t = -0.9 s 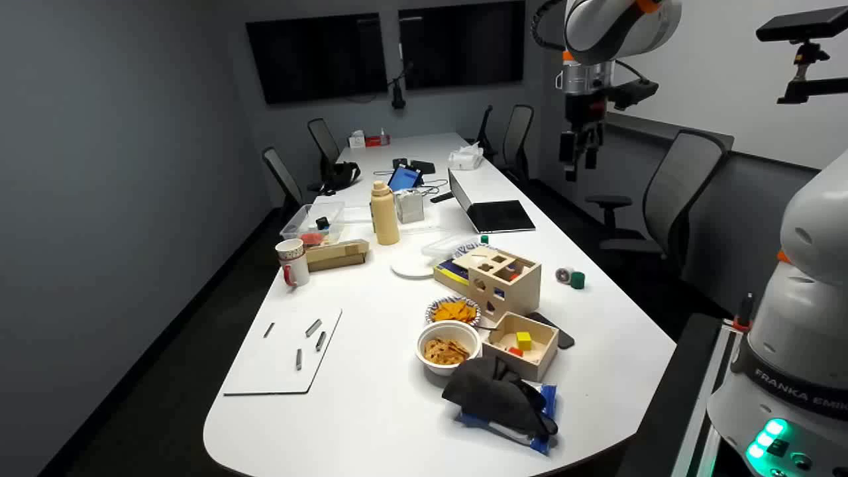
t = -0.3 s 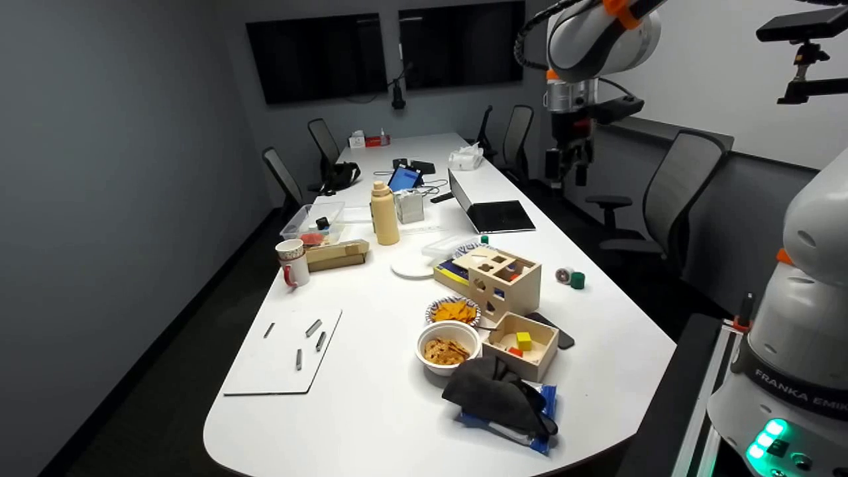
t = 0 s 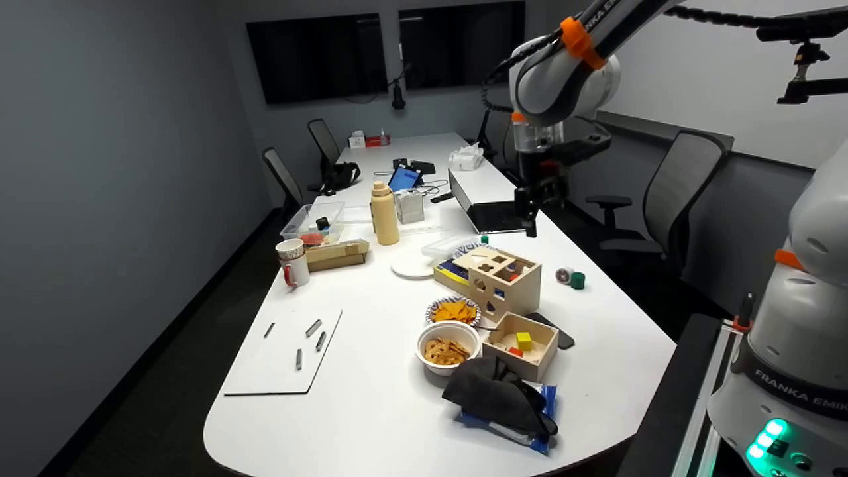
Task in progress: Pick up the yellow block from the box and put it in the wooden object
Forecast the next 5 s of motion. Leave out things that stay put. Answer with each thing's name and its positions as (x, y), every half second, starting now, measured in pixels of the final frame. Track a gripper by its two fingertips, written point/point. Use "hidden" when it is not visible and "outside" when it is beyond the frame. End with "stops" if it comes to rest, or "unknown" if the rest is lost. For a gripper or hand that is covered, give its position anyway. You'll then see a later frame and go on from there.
yellow block: (523, 341) (523, 341) (523, 341) (523, 341) (523, 341) (523, 341) (523, 341) (521, 339) (517, 336) (517, 333) (515, 313)
gripper: (556, 221)/(533, 236) (511, 277)/(482, 292) (528, 307)/(493, 321) (536, 328)/(498, 334) (539, 328)/(501, 333) (547, 330)/(508, 332) (541, 336)/(503, 337) (537, 338)/(501, 339) (521, 341)/(504, 341) (520, 340)/(506, 341) (522, 321)/(509, 323)

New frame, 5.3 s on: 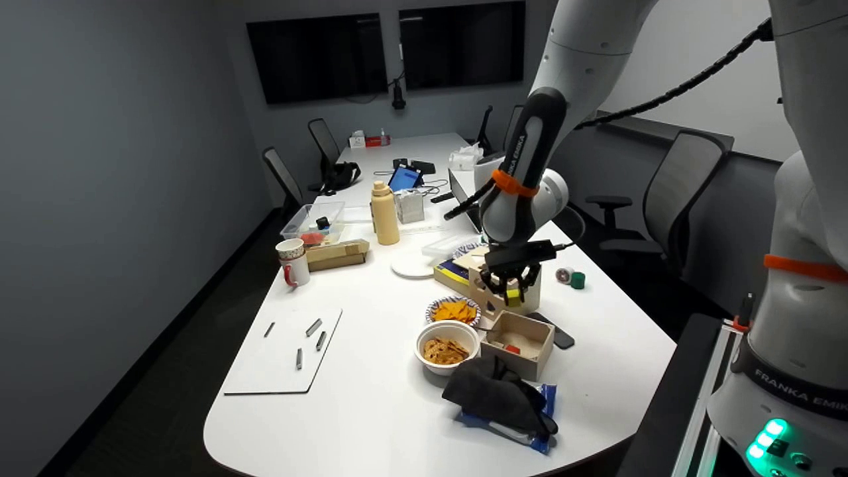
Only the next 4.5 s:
yellow block: (513, 295) (513, 263) (516, 250) (515, 252) (512, 249) (508, 248) (502, 250) stops
gripper: (521, 301)/(507, 304) (521, 261)/(508, 265) (523, 248)/(513, 253) (521, 252)/(511, 258) (518, 248)/(509, 253) (515, 249)/(507, 254) (510, 250)/(502, 256) stops

